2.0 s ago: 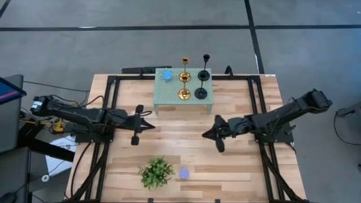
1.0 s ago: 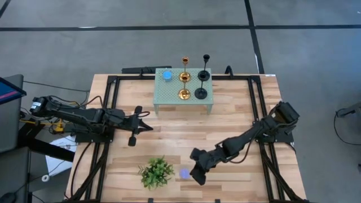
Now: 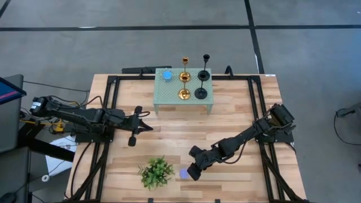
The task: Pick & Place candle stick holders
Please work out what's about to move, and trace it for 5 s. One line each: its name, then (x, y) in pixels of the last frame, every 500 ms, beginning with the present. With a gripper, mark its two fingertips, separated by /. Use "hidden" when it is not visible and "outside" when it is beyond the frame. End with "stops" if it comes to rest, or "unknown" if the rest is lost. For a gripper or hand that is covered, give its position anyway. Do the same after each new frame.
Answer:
purple candle: (184, 174) (184, 174) (184, 174) (184, 174) (184, 174) (184, 174) (184, 174) (184, 174) (180, 177) stops
robot's right gripper: (189, 173)/(191, 170) (188, 170)/(190, 168) (188, 170)/(190, 167) (189, 170)/(190, 168) (182, 179)/(183, 177) (184, 175)/(186, 172) (187, 171)/(189, 169) (189, 169)/(191, 166) (187, 172)/(189, 170) (185, 174)/(187, 172) (184, 173)/(186, 171)

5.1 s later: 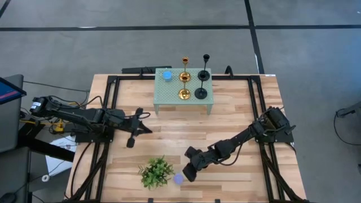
green potted plant: (156, 173) (156, 173) (156, 173) (156, 173) (156, 173) (157, 172) (159, 167) (162, 157) (165, 142) (166, 136) (165, 137)
robot's left gripper: (153, 132)/(153, 132) (148, 149)/(148, 149) (150, 166)/(150, 166) (144, 172)/(144, 172) (143, 189)/(143, 189) (159, 191)/(159, 192) (158, 185)/(158, 185) (162, 172)/(162, 172) (167, 154)/(167, 154) (167, 146)/(167, 147) (162, 168)/(162, 168)
robot's right gripper: (184, 173)/(185, 171) (182, 164)/(182, 164) (181, 164)/(181, 164) (179, 169)/(179, 169) (178, 166)/(178, 166) (179, 163)/(179, 163) (179, 163)/(179, 163) (179, 158)/(179, 158) (189, 154)/(189, 154) (191, 153)/(191, 153) (193, 149)/(193, 149)

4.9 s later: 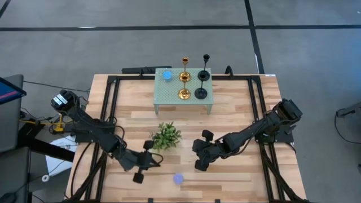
robot's left gripper: (160, 166)/(160, 166) (165, 172)/(165, 172) (173, 167)/(172, 167) (174, 163)/(174, 163) (182, 168)/(182, 168) (174, 178)/(174, 178) (174, 173)/(175, 175) (174, 174)/(176, 178) (174, 175)/(176, 178) (175, 177)/(175, 177) (169, 174)/(169, 174)
robot's right gripper: (194, 150)/(194, 150) (196, 142)/(196, 142) (198, 139)/(198, 139) (204, 139)/(204, 139) (208, 136)/(208, 136) stops

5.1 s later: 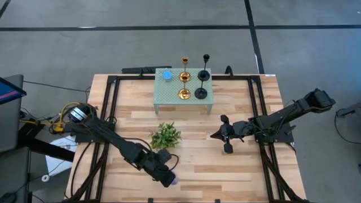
purple candle: (173, 180) (169, 148) (168, 110) (167, 95) (167, 92) stops
robot's left gripper: (169, 173)/(169, 173) (164, 143)/(164, 143) (163, 104)/(163, 104) (163, 93)/(163, 93) (163, 89)/(163, 89) (163, 85)/(164, 86) (164, 88)/(165, 88) (171, 106)/(171, 106) (170, 113)/(170, 113) (170, 119)/(170, 119) (168, 120)/(168, 120)
robot's right gripper: (211, 137)/(211, 137) (210, 136)/(210, 136) (210, 133)/(210, 133) (210, 133)/(210, 133) (210, 133)/(210, 133) (210, 133)/(210, 133) (210, 133)/(210, 133) (210, 134)/(210, 134) (212, 133)/(212, 133) (214, 128)/(214, 128) (221, 120)/(221, 120)

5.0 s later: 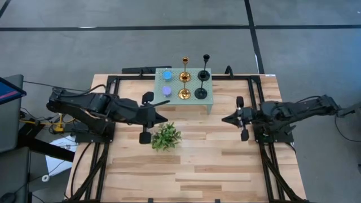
robot's left gripper: (168, 120)/(168, 120) (159, 129)/(159, 129) (159, 128)/(159, 128) (159, 128)/(159, 128) (159, 128)/(159, 128) (156, 127)/(156, 127) (136, 123)/(136, 123) (125, 125)/(125, 125) (128, 133)/(128, 133) (138, 140)/(138, 140) (143, 133)/(143, 133)
robot's right gripper: (221, 120)/(221, 120) (235, 115)/(235, 115) (243, 113)/(243, 113) (241, 117)/(241, 117) (228, 128)/(228, 128) stops

